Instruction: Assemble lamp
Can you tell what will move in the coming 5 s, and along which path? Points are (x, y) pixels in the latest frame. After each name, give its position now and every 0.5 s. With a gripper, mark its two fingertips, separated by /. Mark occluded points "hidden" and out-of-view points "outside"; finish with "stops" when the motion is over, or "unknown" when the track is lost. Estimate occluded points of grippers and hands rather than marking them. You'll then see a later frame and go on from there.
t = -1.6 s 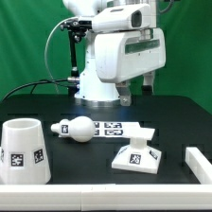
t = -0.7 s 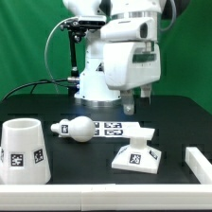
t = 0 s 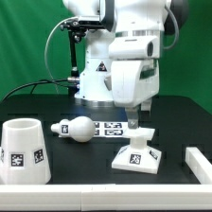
white lamp base: (137, 152) (137, 152) (142, 154) (152, 160) (161, 166) (165, 167) (171, 169) (175, 170) (178, 171) stops
gripper: (134, 128)/(143, 121) (133, 139)/(143, 131) (134, 138)/(141, 132) (146, 146)/(153, 138) (158, 153)/(167, 145) (159, 154)/(168, 145) (174, 158)/(174, 149) (176, 160)/(174, 150) (181, 163)/(175, 154) (181, 163)/(174, 152) (155, 128)/(157, 122)

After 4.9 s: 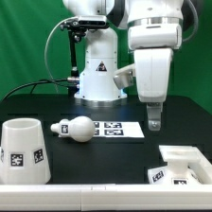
gripper: (158, 132)/(157, 126) (155, 130)/(156, 124) (121, 112)/(130, 108) (120, 113)/(129, 108) (100, 114)/(116, 108) (103, 117)/(117, 110) (94, 115)/(109, 110) (91, 119)/(106, 115) (94, 123)/(108, 120) (87, 124)/(103, 123) (88, 125)/(105, 124)

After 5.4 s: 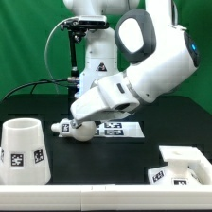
white lamp bulb: (76, 129) (72, 128) (81, 123) (94, 117) (106, 112) (139, 97) (149, 91) (151, 88) (165, 84) (178, 95) (182, 99)
gripper: (76, 127)/(93, 125) (72, 133)/(90, 129) (74, 132)/(88, 129) (98, 120)/(113, 116) (107, 108)/(122, 105) (132, 97)/(155, 91) (125, 83)/(154, 77) (134, 75)/(165, 70) (148, 70)/(180, 65) (162, 77)/(195, 76) (165, 81)/(197, 81)

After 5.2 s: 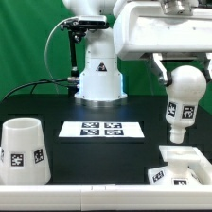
white lamp bulb: (184, 101) (181, 112) (182, 120) (182, 123) (182, 123) (182, 123) (182, 123) (183, 124) (180, 124) (178, 125) (178, 125)
gripper: (170, 84)/(202, 83) (167, 95)/(198, 93) (170, 102)/(202, 99) (167, 108)/(200, 106) (164, 108)/(204, 106) (167, 109)/(210, 103) (162, 112)/(204, 105) (156, 108)/(200, 103) (156, 113)/(200, 109) (158, 114)/(196, 111) (159, 113)/(197, 112)

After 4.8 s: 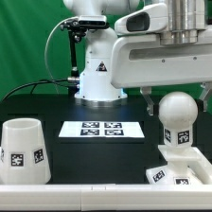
white lamp bulb: (178, 125) (177, 125) (181, 124) (184, 124) (185, 125) (185, 125) (185, 125) (184, 125) stops
gripper: (159, 114)/(196, 111) (159, 112)/(195, 113) (175, 109)/(195, 115) (183, 109)/(198, 117) (170, 110)/(206, 115) (164, 111)/(210, 110) (168, 115)/(206, 113) (168, 114)/(203, 116) (177, 114)/(194, 119) (165, 114)/(207, 116) (161, 116)/(207, 116)

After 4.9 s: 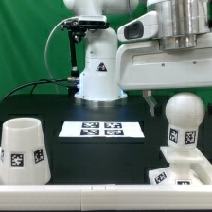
gripper: (161, 116)/(207, 115) (167, 117)/(203, 116) (166, 117)/(204, 118) (171, 115)/(202, 120) (176, 114)/(199, 120) (166, 114)/(209, 117) (160, 116)/(205, 116) (164, 120)/(198, 118) (163, 118)/(201, 121) (170, 116)/(197, 124) (170, 117)/(194, 124)

